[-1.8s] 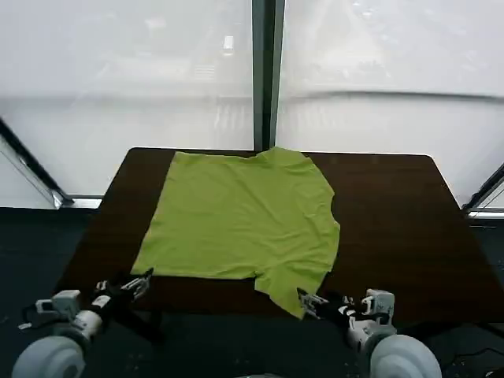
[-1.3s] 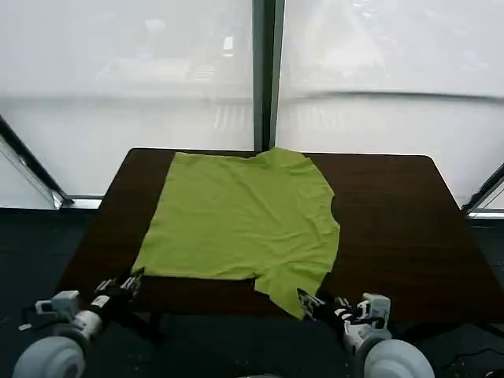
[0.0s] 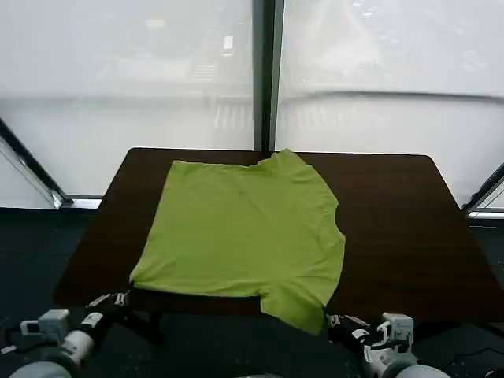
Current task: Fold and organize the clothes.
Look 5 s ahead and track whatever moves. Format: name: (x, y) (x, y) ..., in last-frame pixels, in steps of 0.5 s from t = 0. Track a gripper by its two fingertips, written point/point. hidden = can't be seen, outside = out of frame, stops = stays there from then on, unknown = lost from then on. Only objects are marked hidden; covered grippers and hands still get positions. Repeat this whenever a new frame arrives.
green T-shirt: (247, 235) (248, 224) (247, 209) (246, 208) (246, 205) (246, 205) (247, 205) (247, 205) (247, 205) (247, 205) (246, 209)
left gripper: (131, 283)/(133, 283) (142, 252)/(144, 252) (144, 227)/(146, 227) (151, 216)/(154, 216) (150, 213)/(152, 213) (150, 212)/(153, 212) (141, 212)/(161, 211) (147, 230)/(174, 229) (144, 240)/(169, 237) (146, 243)/(157, 240) (146, 246)/(149, 245)
right gripper: (324, 308)/(326, 308) (329, 264)/(332, 264) (316, 224)/(318, 224) (310, 214)/(313, 214) (317, 210)/(319, 210) (317, 210)/(320, 210) (312, 212)/(332, 213) (319, 234)/(348, 231) (321, 249)/(349, 241) (329, 251)/(341, 246) (337, 252)/(339, 251)

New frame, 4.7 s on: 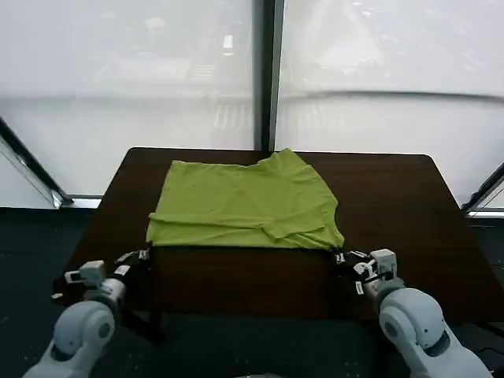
green T-shirt: (247, 205) (246, 214) (242, 227) (240, 234) (239, 236) stops
left gripper: (149, 243)/(152, 242) (143, 249)/(146, 249) (133, 266)/(135, 265) (129, 259)/(137, 258) (131, 234)/(147, 233) (132, 209)/(157, 207) (139, 192)/(163, 191) (148, 182)/(167, 182) (155, 182)/(170, 181) (158, 183)/(170, 183) (162, 184)/(165, 184)
right gripper: (334, 249)/(337, 248) (339, 257)/(342, 256) (341, 271)/(344, 271) (337, 261)/(344, 261) (330, 233)/(345, 231) (323, 205)/(347, 202) (309, 187)/(332, 183) (291, 176)/(306, 171) (287, 181)/(301, 175) (287, 182)/(299, 176) (292, 181)/(295, 179)

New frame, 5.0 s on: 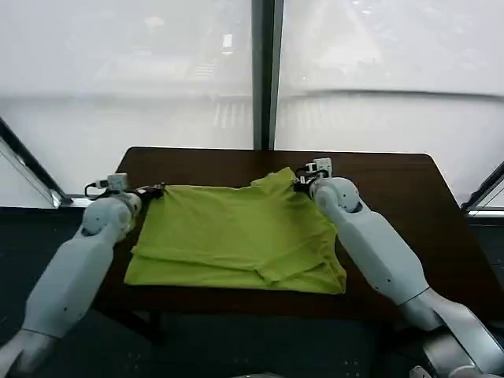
green T-shirt: (237, 239) (236, 237) (235, 235) (234, 240) (235, 251) (237, 253) stops
left gripper: (162, 184)/(165, 184) (159, 180)/(162, 180) (150, 181)/(152, 181) (145, 196)/(148, 196) (146, 221)/(149, 221) (146, 242)/(149, 242) (143, 254)/(146, 253) (121, 259)/(148, 257) (120, 240)/(151, 235) (129, 226)/(156, 223) (138, 224)/(157, 223)
right gripper: (292, 181)/(295, 179) (293, 177)/(295, 176) (296, 174)/(299, 174) (306, 189)/(309, 189) (318, 226)/(320, 225) (317, 242)/(319, 242) (317, 253)/(320, 252) (312, 249)/(334, 246) (317, 228)/(346, 224) (319, 217)/(344, 216) (316, 217)/(334, 217)

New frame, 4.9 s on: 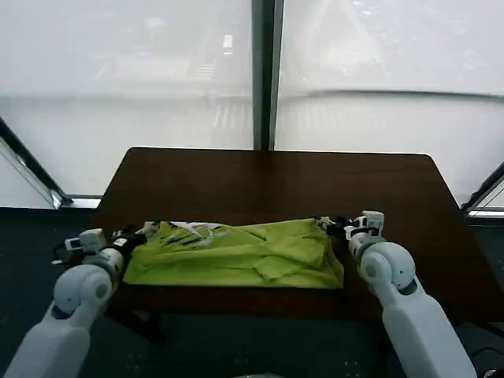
green T-shirt: (237, 255) (237, 255) (237, 254) (237, 254) (237, 254) (237, 254) (237, 254) (237, 254) (237, 254) (238, 253) (211, 253)
left gripper: (136, 224)/(159, 222) (147, 224)/(150, 224) (143, 224)/(146, 224) (141, 226)/(143, 226) (133, 225)/(152, 223) (128, 236)/(151, 230) (126, 253)/(143, 244) (135, 260)/(151, 250) (145, 263)/(161, 254) (152, 260)/(157, 256) (121, 254)/(124, 252)
right gripper: (314, 216)/(336, 217) (324, 220)/(327, 220) (329, 222)/(332, 222) (332, 220)/(334, 220) (329, 209)/(350, 209) (329, 205)/(360, 202) (331, 206)/(366, 197) (333, 208)/(368, 197) (330, 208)/(365, 197) (325, 206)/(361, 196) (325, 200)/(362, 191)

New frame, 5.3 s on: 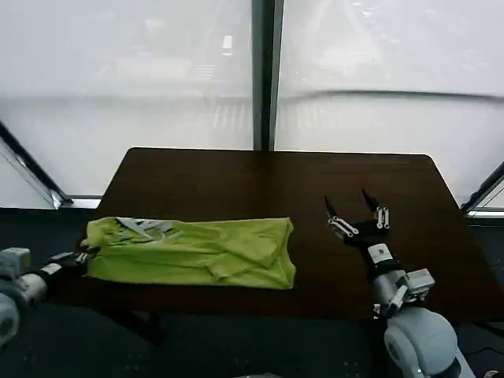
green T-shirt: (191, 253) (208, 253) (221, 250) (232, 251) stops
left gripper: (98, 250)/(101, 249) (148, 248)/(151, 247) (199, 237)/(202, 237) (240, 242)/(243, 242) (254, 244)/(257, 245) (259, 244)/(269, 246) (250, 241)/(271, 244) (224, 231)/(249, 235) (199, 234)/(225, 236) (173, 241)/(199, 239) (176, 246)/(201, 243)
right gripper: (325, 195)/(362, 188) (340, 193)/(378, 187) (354, 199)/(394, 196) (361, 204)/(400, 201) (362, 207)/(400, 204) (356, 210)/(394, 207) (338, 217)/(373, 210) (313, 227)/(344, 214) (307, 227)/(337, 213) stops

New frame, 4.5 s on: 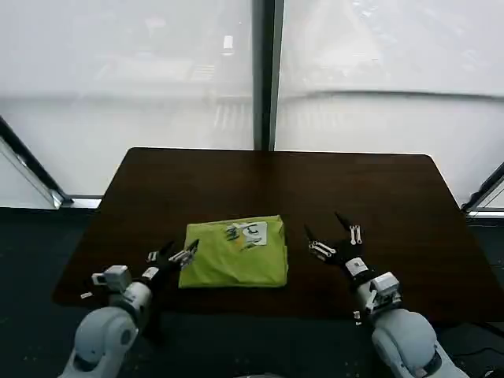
green T-shirt: (235, 253) (235, 253) (235, 253) (235, 253) (232, 252) (229, 250) (237, 244) (245, 237) (252, 233) (253, 234) (262, 235)
left gripper: (173, 241)/(199, 239) (176, 246)/(201, 243) (179, 250)/(202, 245) (180, 252)/(204, 245) (182, 249)/(199, 242) (190, 241)/(195, 239) (220, 233)/(227, 231) (251, 225)/(259, 223) (268, 217)/(280, 216) (233, 210)/(256, 209) (209, 210)/(236, 209)
right gripper: (305, 224)/(335, 212) (304, 223)/(335, 211) (304, 223)/(334, 211) (304, 223)/(334, 210) (306, 223)/(335, 209) (307, 221)/(337, 209) (306, 225)/(337, 213) (306, 228)/(336, 217) (303, 232)/(333, 224) (289, 241)/(314, 239) (299, 243)/(312, 243)

